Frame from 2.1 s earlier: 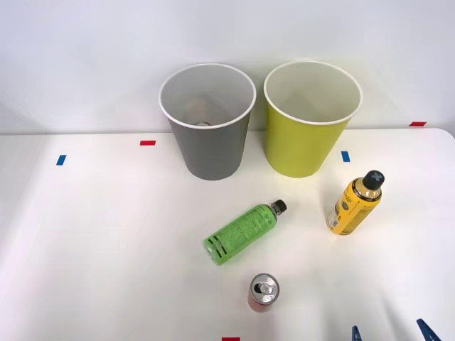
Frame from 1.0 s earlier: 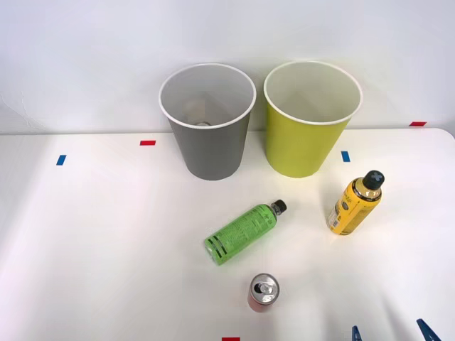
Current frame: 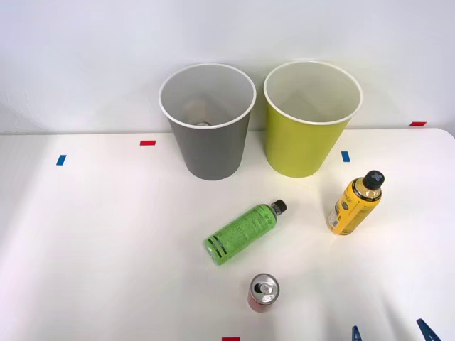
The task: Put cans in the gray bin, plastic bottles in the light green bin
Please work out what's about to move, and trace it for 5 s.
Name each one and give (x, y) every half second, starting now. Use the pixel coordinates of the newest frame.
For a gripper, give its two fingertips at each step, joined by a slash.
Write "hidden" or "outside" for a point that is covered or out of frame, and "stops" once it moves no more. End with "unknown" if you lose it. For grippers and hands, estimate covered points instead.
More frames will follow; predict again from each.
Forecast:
robot's right gripper: (358, 330)/(418, 324) (358, 330)/(418, 324) (358, 330)/(418, 324) (358, 330)/(418, 324) (358, 330)/(418, 324) (370, 315)/(429, 316) (352, 274)/(406, 273) (343, 230)/(392, 228) (336, 206)/(383, 204) (330, 187)/(376, 185) (333, 183)/(374, 181)

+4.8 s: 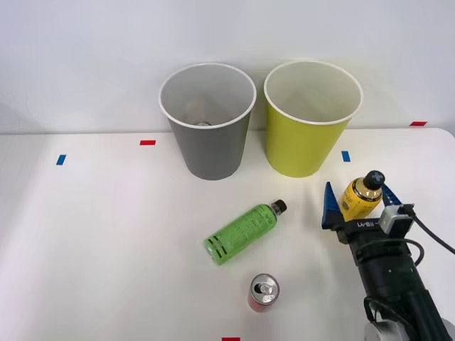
yellow plastic bottle with black cap: (356, 204) (356, 198) (357, 192) (357, 183) (355, 132) (353, 82) (346, 51) (335, 35) (309, 80) (295, 118) (294, 133)
robot's right gripper: (330, 184)/(377, 182) (344, 183)/(363, 182) (348, 181)/(357, 180) (348, 167)/(358, 166) (347, 122)/(358, 121) (341, 60)/(352, 60) (339, 15)/(349, 16) (332, 5)/(341, 5) (318, 7)/(341, 7) (300, 8)/(351, 4) (324, 31)/(383, 19)

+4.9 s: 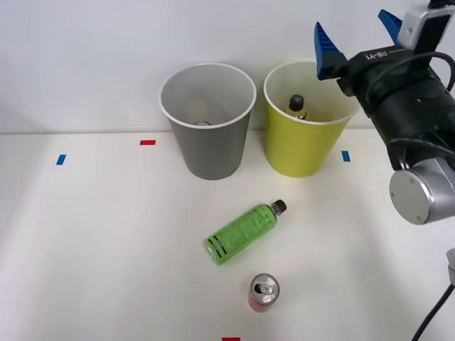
robot's right gripper: (321, 24)/(379, 12) (345, 80)/(406, 69) (366, 149)/(425, 143) (375, 204)/(432, 204) (371, 221)/(428, 223) (368, 234)/(425, 238) (368, 253)/(427, 257) (362, 293)/(422, 293) (358, 313)/(421, 310) stops

